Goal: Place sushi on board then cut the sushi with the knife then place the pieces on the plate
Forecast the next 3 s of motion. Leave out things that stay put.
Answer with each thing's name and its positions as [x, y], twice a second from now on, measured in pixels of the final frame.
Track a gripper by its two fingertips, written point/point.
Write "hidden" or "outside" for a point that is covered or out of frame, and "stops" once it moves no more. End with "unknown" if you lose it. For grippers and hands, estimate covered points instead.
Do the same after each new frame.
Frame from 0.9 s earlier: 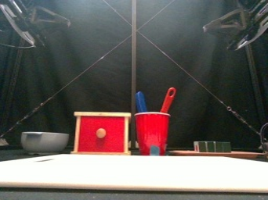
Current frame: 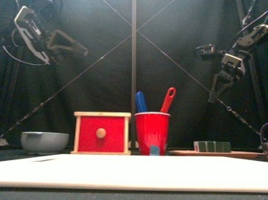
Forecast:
green toy sushi roll: [212, 147] [212, 147] [212, 147] [212, 144] [213, 132] [213, 120] [213, 112]
right gripper: [211, 101]/[210, 101] [212, 117]/[209, 117] [211, 132]/[206, 131] [211, 147]/[205, 144] [209, 133]/[207, 131] [206, 119]/[208, 119] [205, 111]/[209, 111]

